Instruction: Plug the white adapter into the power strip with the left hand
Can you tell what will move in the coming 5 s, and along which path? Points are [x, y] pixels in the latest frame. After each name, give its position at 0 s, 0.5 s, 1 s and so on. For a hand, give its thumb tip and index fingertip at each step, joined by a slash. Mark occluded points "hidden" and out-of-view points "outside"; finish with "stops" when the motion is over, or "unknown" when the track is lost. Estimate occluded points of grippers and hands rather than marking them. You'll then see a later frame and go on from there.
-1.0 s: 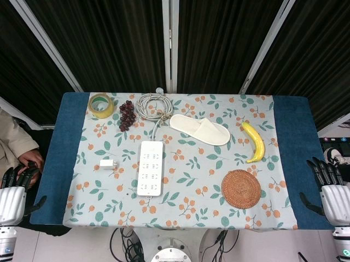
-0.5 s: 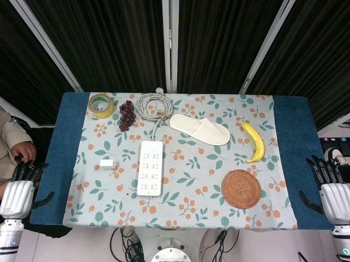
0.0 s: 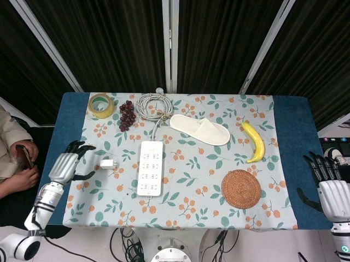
white adapter: [108, 164] [108, 164] [107, 164] [105, 166] [103, 174] [104, 176] [105, 177] [105, 176] [105, 176] [104, 174] [121, 176]
dark phone: [25, 157] [11, 158] [11, 158] [11, 160] [10, 163] [11, 171] [12, 170] [22, 164] [28, 166] [30, 166] [31, 166]
left robot hand: [95, 172]/[96, 148] [106, 173]/[107, 157] [105, 170]/[106, 158] [102, 171]/[103, 159] [99, 178]/[105, 163] [101, 180]/[107, 166] [101, 185]/[108, 168] [104, 181]/[108, 170] [106, 181]/[109, 170] [106, 179]/[106, 170] [124, 181]/[125, 172]
right robot hand: [298, 188]/[304, 156] [299, 188]/[305, 156] [299, 189]/[305, 156] [300, 189]/[306, 157] [301, 190]/[307, 158] [300, 190]/[307, 158] [305, 187]/[313, 154] stops
human hand on the right: [19, 154]/[31, 158] [22, 158]/[30, 165] [21, 158]/[27, 165] [26, 160]/[32, 165] [28, 161]/[32, 165] [31, 159]/[36, 164] [30, 163]/[37, 165] [23, 161]/[31, 164] [25, 161]/[31, 165] [22, 160]/[30, 164] [25, 162]/[32, 165]

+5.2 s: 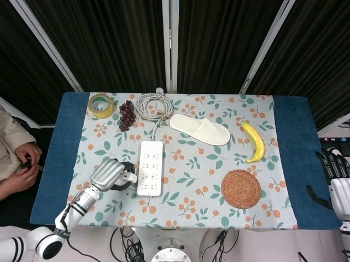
white adapter: [129, 177] [139, 181] [142, 184] [140, 183] [139, 184] [140, 184] [141, 184] [141, 184] [139, 185] stops
dark phone: [32, 166] [32, 167] [32, 167] [31, 166] [26, 168] [24, 166] stops
left robot hand: [131, 182]/[133, 172] [143, 187]/[146, 177] [146, 190]/[148, 180] [144, 189]/[146, 179] [143, 189]/[145, 180] [144, 189]/[146, 180] [145, 189]/[147, 180] [144, 190]/[147, 181] [143, 190]/[146, 180] [142, 190]/[145, 178] [135, 187]/[142, 166]
human hand on the right: [26, 162]/[33, 165] [27, 162]/[34, 166] [26, 162]/[34, 165] [24, 163]/[32, 166] [21, 164]/[29, 167] [21, 163]/[30, 167] [21, 162]/[29, 167] [20, 163]/[28, 167] stops

